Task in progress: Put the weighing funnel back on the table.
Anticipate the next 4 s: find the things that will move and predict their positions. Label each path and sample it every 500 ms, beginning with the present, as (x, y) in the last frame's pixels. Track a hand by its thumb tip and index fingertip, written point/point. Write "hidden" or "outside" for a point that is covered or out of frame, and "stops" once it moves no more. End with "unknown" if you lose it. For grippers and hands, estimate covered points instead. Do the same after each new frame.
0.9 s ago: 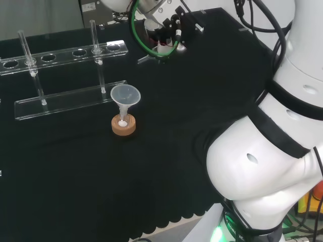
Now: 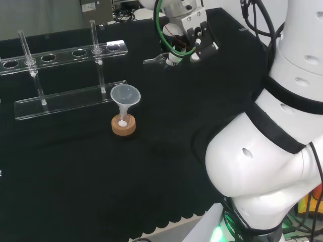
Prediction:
glass weighing funnel: (160, 59) (164, 66) (165, 79) (163, 86) (164, 93) (163, 95) (162, 97) stops
robot hand: (170, 63)/(167, 54) (173, 70)/(170, 60) (173, 82)/(170, 73) (170, 90)/(168, 80) (171, 97)/(168, 87) (170, 99)/(168, 89) (170, 101)/(167, 91) (170, 101)/(167, 91) (172, 98)/(167, 89)

